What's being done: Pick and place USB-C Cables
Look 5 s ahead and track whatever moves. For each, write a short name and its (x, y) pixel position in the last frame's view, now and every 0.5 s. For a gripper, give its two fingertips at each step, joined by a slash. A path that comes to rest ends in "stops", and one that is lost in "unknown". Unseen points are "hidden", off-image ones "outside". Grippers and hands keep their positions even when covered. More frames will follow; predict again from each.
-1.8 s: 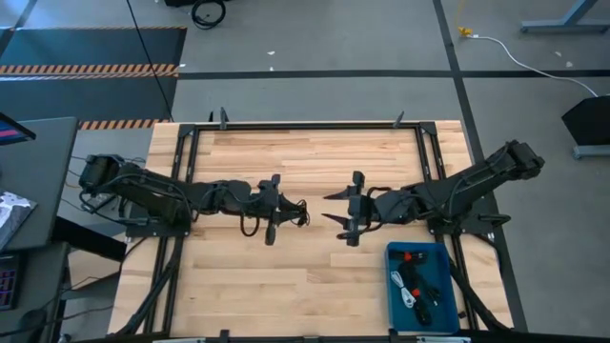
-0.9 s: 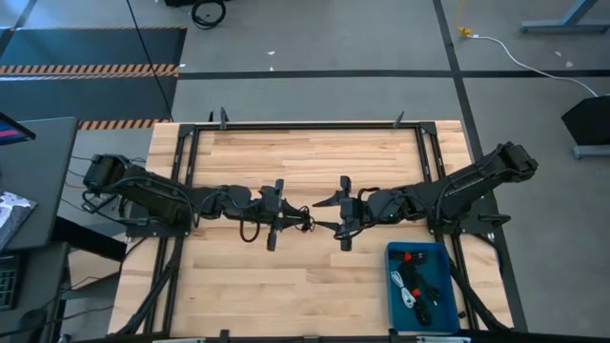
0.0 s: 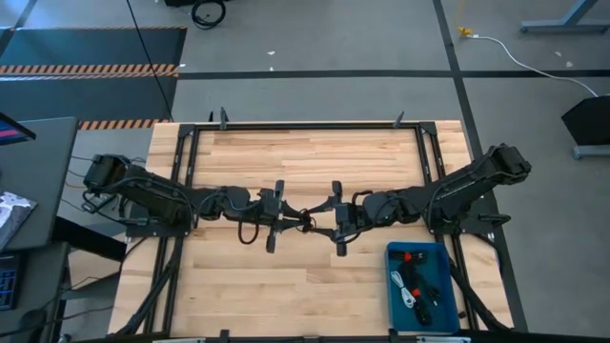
small coiled black cable: (306, 221) (305, 222) (305, 222) (308, 220) (320, 217) (351, 227) (386, 242) (409, 261) (413, 270) (413, 272) hidden
robot's left gripper: (310, 219)/(310, 221) (309, 219)/(309, 222) (309, 219)/(309, 221) (310, 216)/(309, 221) (306, 205)/(306, 221) (304, 208)/(304, 223) stops
robot's right gripper: (306, 230)/(305, 214) (302, 227)/(302, 210) (299, 220)/(299, 211) (299, 216)/(299, 214) (309, 216)/(309, 214) (339, 227)/(339, 225) (386, 241)/(386, 240) (412, 264)/(412, 262) (415, 270)/(417, 261) (400, 279)/(402, 266) (389, 275)/(391, 263)

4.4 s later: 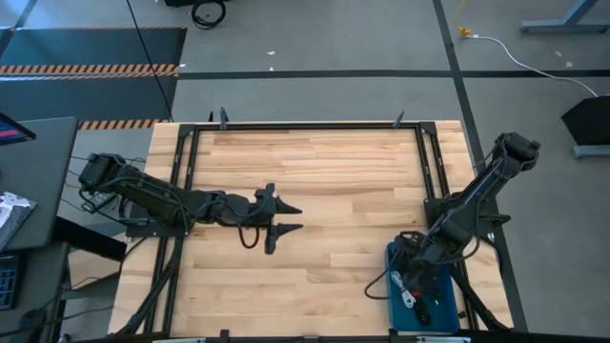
small coiled black cable: (413, 272) hidden hidden hidden hidden hidden hidden hidden (314, 226) (307, 206) (303, 197)
blue plastic bin: (421, 288) (421, 288) (421, 288) (422, 288) (423, 288) (411, 275) (381, 251) (345, 235) (329, 230) (321, 210) (316, 201)
coiled white cable: (403, 290) (403, 290) (403, 290) (404, 290) (405, 291) (398, 284) (392, 273) hidden hidden hidden hidden
short black cable bundle with red tie: (408, 256) hidden hidden hidden hidden hidden (356, 244) (319, 236) (299, 232) (294, 211) (289, 203)
long black cable bundle with red tie: (416, 293) (416, 293) (416, 293) (416, 293) (418, 293) (409, 281) (383, 256) (346, 236) (329, 228) (322, 208) (317, 199)
thin black cable bundle: (429, 291) (429, 291) (429, 291) (429, 290) (431, 288) (428, 285) hidden (337, 224) (318, 217) (312, 198) (307, 189)
robot's left gripper: (302, 213)/(303, 226) (302, 212)/(303, 225) (302, 213)/(303, 226) (303, 209)/(304, 223) (303, 209)/(304, 223) (304, 212)/(304, 225) (304, 214)/(304, 228) (303, 215)/(304, 229) (297, 225)/(297, 239) (285, 240)/(283, 253) (286, 239)/(283, 252)
robot's right gripper: (403, 279)/(405, 267) (394, 271)/(396, 259) (387, 279)/(391, 269) (389, 276)/(394, 268) (390, 278)/(394, 270) (382, 276)/(382, 274) (362, 270)/(362, 269) (330, 265)/(330, 264) (316, 258)/(315, 257) (308, 236)/(308, 236) (303, 226)/(303, 226)

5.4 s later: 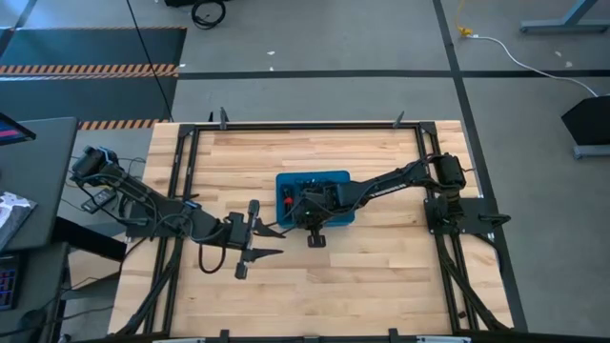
robot's right gripper: (301, 226)/(301, 226) (301, 228)/(301, 228) (300, 227)/(300, 226) (298, 227)/(298, 226) (296, 227)/(296, 225) (296, 225)/(296, 221) (334, 209)/(334, 204) (345, 188)/(345, 183) (339, 168)/(340, 163) stops

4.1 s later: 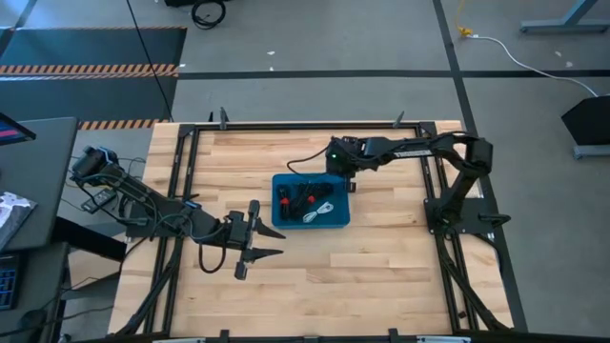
robot's left gripper: (286, 238)/(284, 251) (286, 238)/(284, 251) (286, 238)/(284, 251) (286, 234)/(285, 247) (295, 213)/(294, 225) (299, 193)/(298, 205) (301, 180)/(300, 191) (292, 176)/(293, 186) (285, 185)/(286, 193) (279, 192)/(279, 199) (269, 194)/(269, 194)
robot's right gripper: (339, 170)/(340, 165) (339, 170)/(339, 166) (340, 172)/(340, 168) (338, 168)/(338, 163) (334, 184)/(334, 179) (333, 210)/(333, 205) (331, 209)/(331, 204) (341, 203)/(341, 198) (341, 201)/(342, 196) (343, 198)/(343, 193) (355, 193)/(355, 192)

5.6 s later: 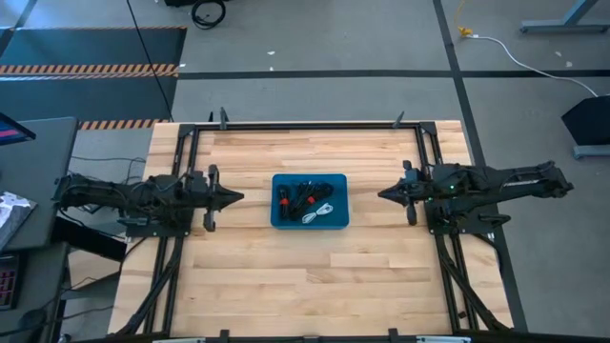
robot's right gripper: (377, 195)/(377, 195) (386, 197)/(386, 197) (384, 203)/(384, 203) stops

